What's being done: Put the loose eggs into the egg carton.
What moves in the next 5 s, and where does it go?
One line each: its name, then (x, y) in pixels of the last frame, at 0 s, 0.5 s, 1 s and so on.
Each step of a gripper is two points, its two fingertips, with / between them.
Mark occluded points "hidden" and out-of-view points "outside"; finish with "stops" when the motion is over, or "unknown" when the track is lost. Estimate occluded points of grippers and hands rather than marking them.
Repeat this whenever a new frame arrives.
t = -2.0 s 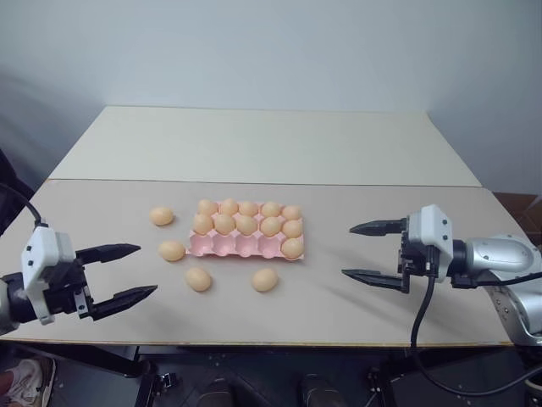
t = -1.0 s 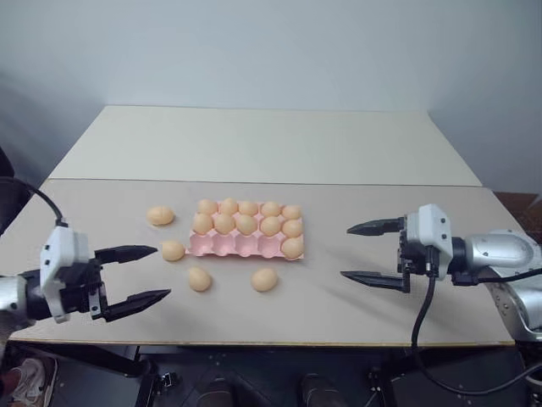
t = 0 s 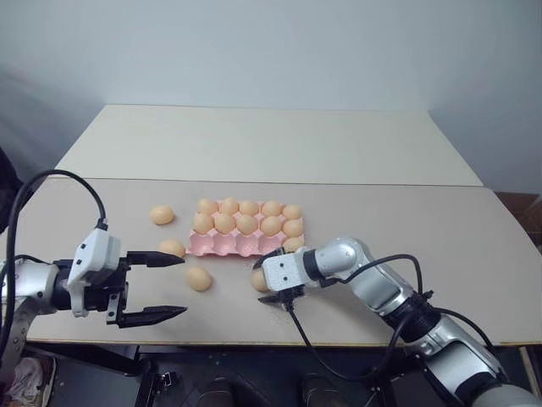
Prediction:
brown egg: (264, 280) (256, 257) (265, 237) (270, 245) stops
brown egg: (198, 279) (198, 279) (198, 279) (198, 279) (198, 279) (198, 279) (198, 279) (202, 282) (238, 239) (247, 240) (246, 243)
left gripper: (185, 260)/(188, 309) (184, 248)/(189, 293) (180, 232)/(188, 276) (176, 231)/(185, 274) (152, 238)/(162, 278) (156, 248)/(163, 290) (211, 264)/(201, 306) (211, 271)/(205, 295) (243, 228)/(246, 249) (248, 211)/(252, 245) (197, 204)/(209, 242)
right gripper: (252, 268)/(257, 299) (246, 246)/(246, 269) (257, 222)/(252, 247) (282, 209)/(273, 247) (368, 233)/(367, 275) (366, 231)/(366, 275) (356, 234)/(357, 280) (354, 234)/(354, 281) (352, 230)/(351, 276) (350, 229)/(348, 274) (349, 228)/(346, 273)

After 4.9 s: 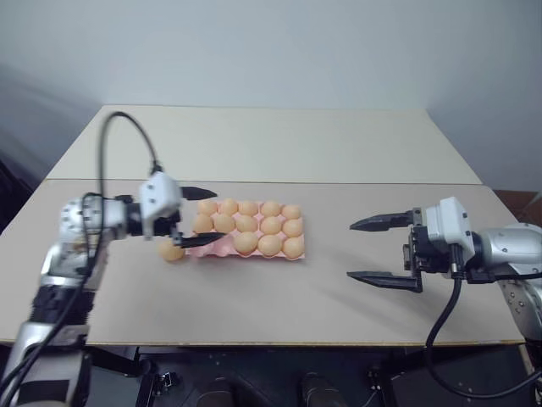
brown egg: (171, 250) (171, 250) (169, 250) (167, 250) (166, 250) (190, 247) (214, 244) (224, 242) stops
left gripper: (218, 195)/(227, 234) (116, 239)/(135, 274) (134, 237)/(154, 264) (153, 235)/(172, 255) (171, 236)/(185, 247) (195, 227)/(209, 246) (218, 218)/(233, 245) (203, 220)/(220, 251) (142, 237)/(161, 273) (128, 223)/(152, 254) (138, 195)/(169, 208)

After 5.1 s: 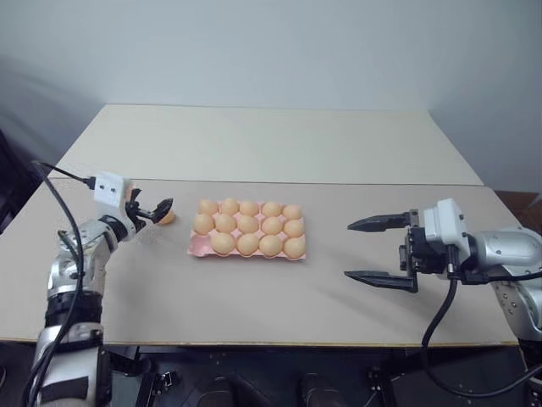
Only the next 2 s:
brown egg: (162, 215) (164, 214) (174, 209) (199, 235) (199, 239)
left gripper: (141, 189)/(173, 198) (158, 208)/(185, 215) (166, 202)/(191, 211) (205, 222)/(218, 242) (191, 209)/(208, 235)

